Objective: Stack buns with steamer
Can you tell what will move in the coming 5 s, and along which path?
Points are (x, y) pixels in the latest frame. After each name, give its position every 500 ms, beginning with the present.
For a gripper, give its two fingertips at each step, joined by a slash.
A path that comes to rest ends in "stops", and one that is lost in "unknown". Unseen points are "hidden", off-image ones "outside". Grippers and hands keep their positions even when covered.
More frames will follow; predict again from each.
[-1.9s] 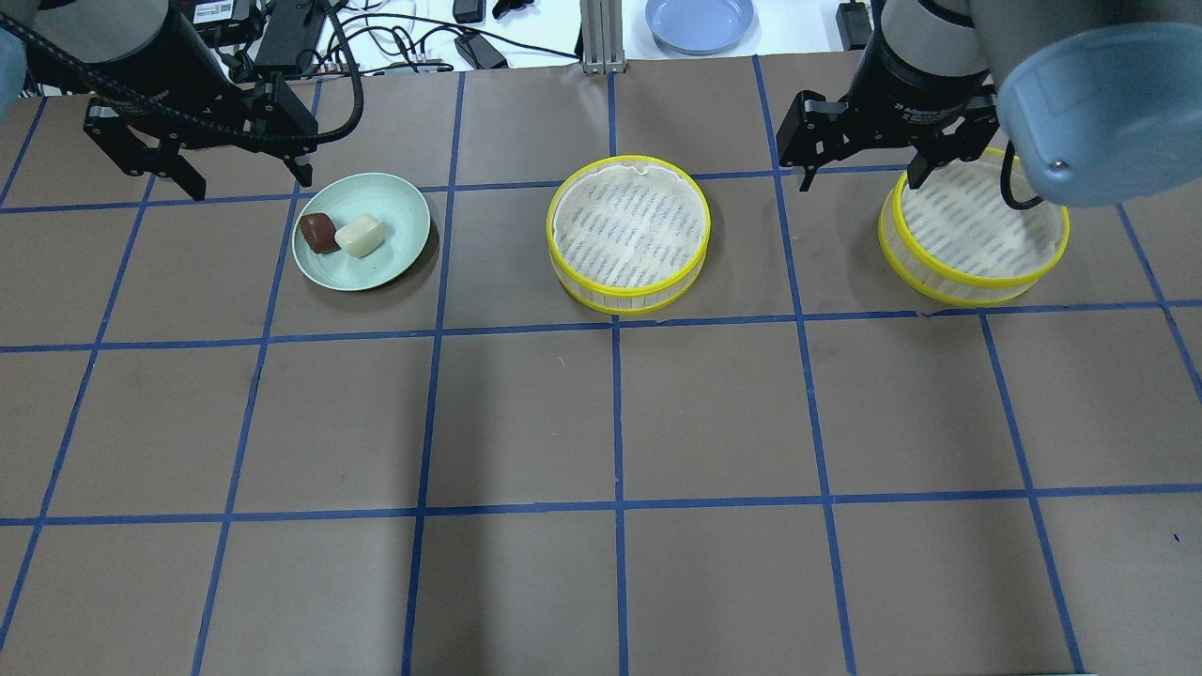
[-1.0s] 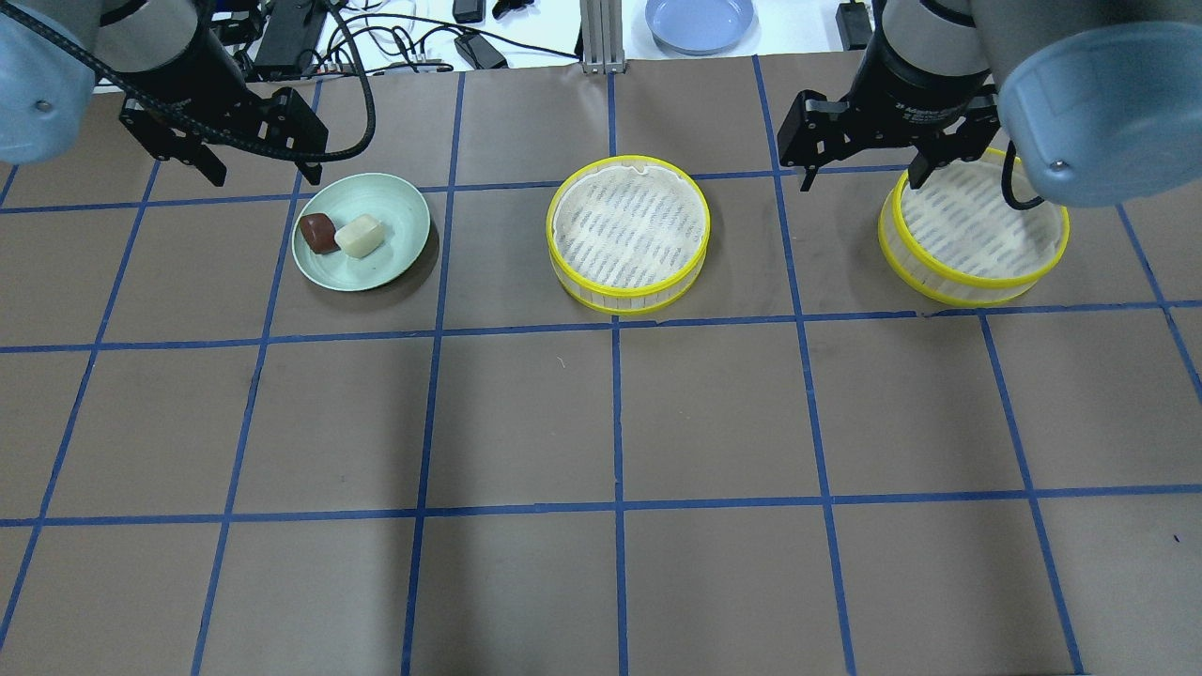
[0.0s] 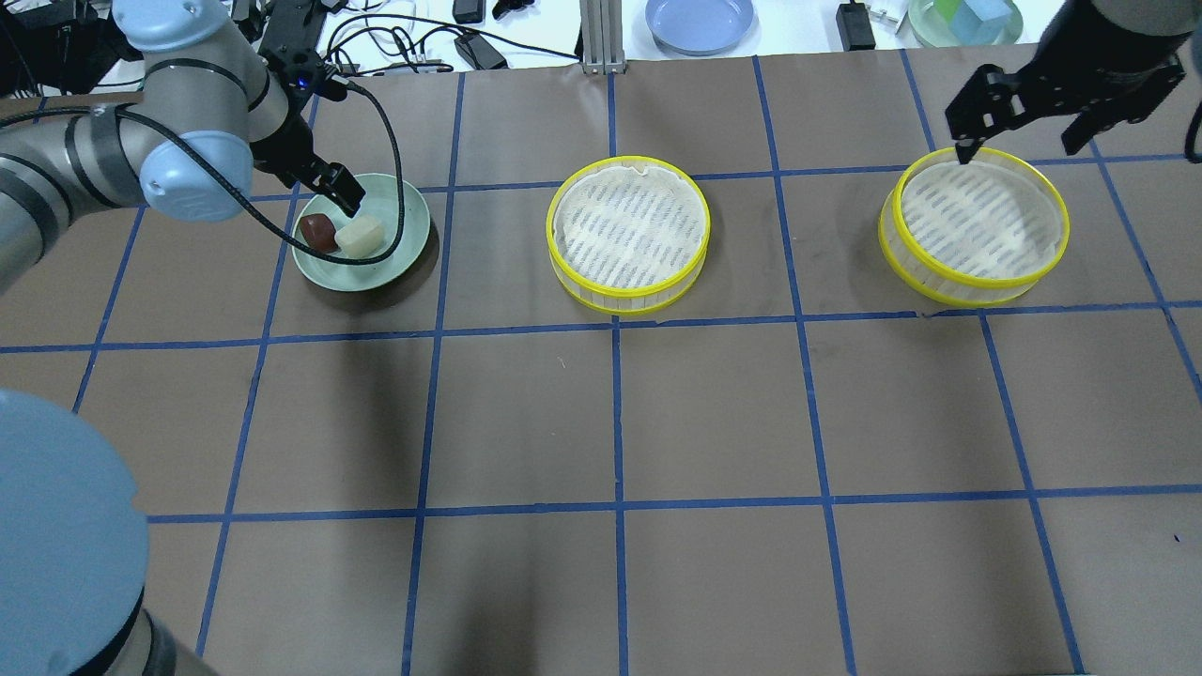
white bun: (361, 237) (357, 238) (362, 223) (399, 185) (546, 179) (588, 206) (595, 217) (600, 222) stops
yellow-rimmed steamer basket: (973, 225) (973, 225) (973, 225) (973, 225) (973, 225) (980, 232) (978, 225) (973, 212) (968, 198) (941, 190) (913, 182)
robot's left gripper: (300, 189)/(354, 217) (329, 216)/(373, 243) (354, 221)/(364, 226) (426, 165)/(433, 164) (563, 171)/(567, 169) (591, 214)/(604, 205) (567, 219)/(619, 185) (561, 205)/(615, 168) (465, 158)/(525, 131) (304, 137)/(371, 127) (225, 159)/(294, 153)
robot's right gripper: (972, 154)/(1070, 146) (1069, 164)/(1157, 152) (1060, 181)/(1135, 168) (1025, 194)/(1090, 181) (1028, 218)/(1079, 208) (1049, 218)/(1055, 217) (1060, 203)/(1067, 202) (1061, 193)/(1068, 192) (1048, 179)/(1054, 179) (1012, 166)/(1020, 165) (980, 161)/(987, 161)

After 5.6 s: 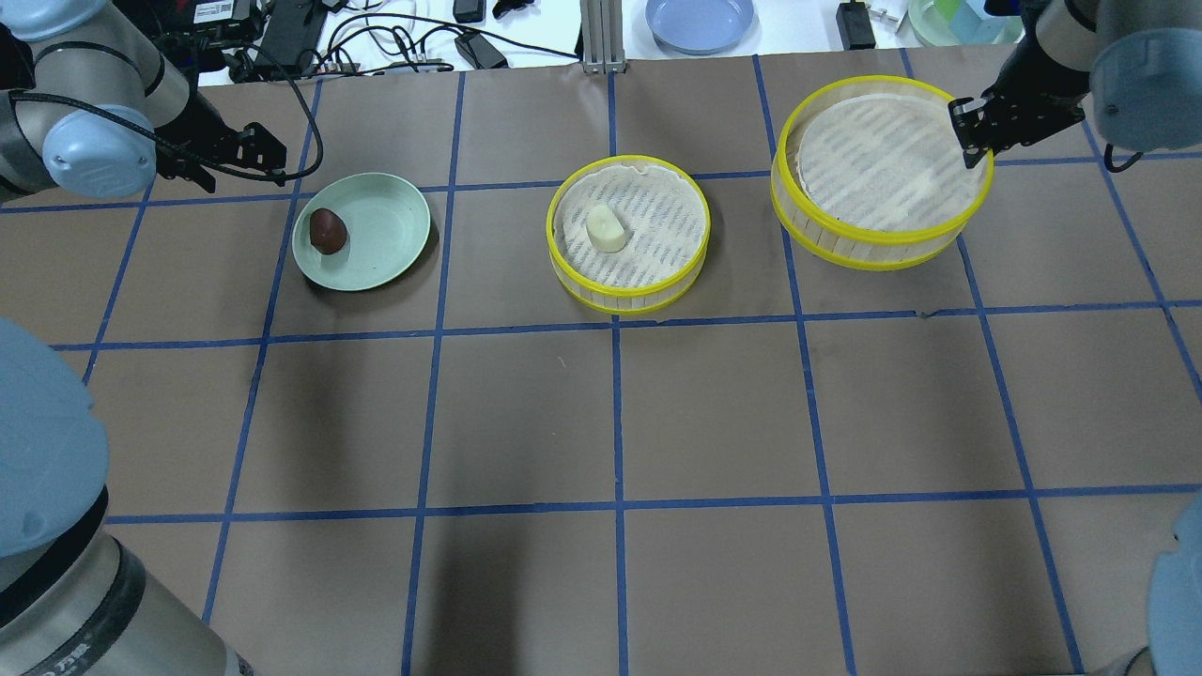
brown bun: (327, 231) (327, 231) (327, 231) (327, 231) (327, 230) (327, 211) (337, 190) (353, 169) (388, 158) (423, 148) (458, 137)
yellow-rimmed steamer basket: (881, 173) (853, 172) (814, 169) (797, 169) (742, 172) (671, 171) (651, 178) (638, 195) (635, 198) stops
robot's left gripper: (214, 189)/(278, 183) (244, 203)/(304, 189) (283, 213)/(340, 195) (302, 231)/(352, 214) (324, 238)/(344, 232) (326, 210)/(336, 207) (346, 177)/(353, 174) (353, 164)/(360, 162) (397, 151)/(404, 148) (430, 143)/(437, 139) (455, 134)/(462, 129)
robot's right gripper: (969, 161)/(976, 161) (943, 162)/(951, 162) (906, 164)/(913, 164) (890, 165)/(898, 165) (855, 169)/(863, 170) (768, 179)/(775, 180) (738, 190)/(745, 191) (719, 213)/(726, 214) (708, 217)/(714, 219) (700, 225)/(706, 226) (709, 218)/(715, 219)

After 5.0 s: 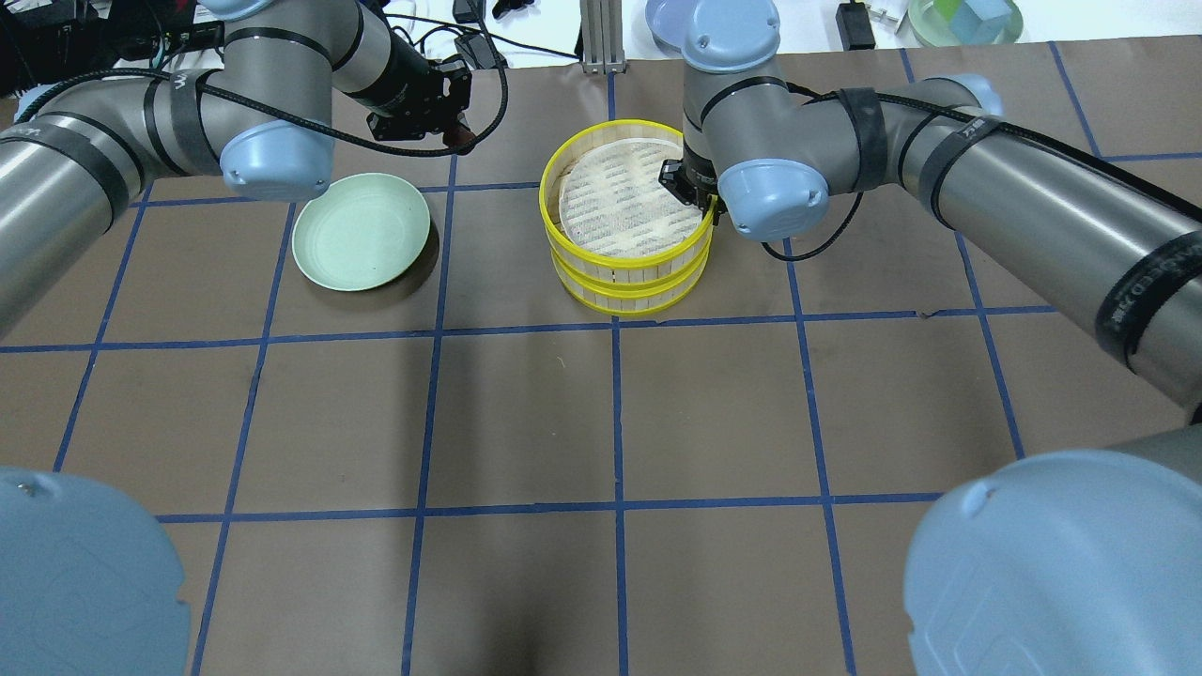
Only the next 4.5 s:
brown bun: (458, 137) (471, 125) (512, 134) (575, 152) (618, 166) (633, 163) stops
robot's left gripper: (455, 133)/(462, 129) (465, 119)/(471, 114) (508, 129)/(515, 123) (573, 154)/(578, 148) (584, 188)/(621, 149) (507, 155)/(567, 118) (341, 142)/(416, 125) (236, 163)/(328, 153) (224, 175)/(319, 165) (223, 178)/(318, 169)
robot's right gripper: (709, 218)/(716, 219) (711, 222)/(717, 224) (701, 220)/(729, 226) (720, 188)/(796, 195) (779, 171)/(872, 169) (790, 169)/(887, 164) (791, 173)/(889, 167) stops

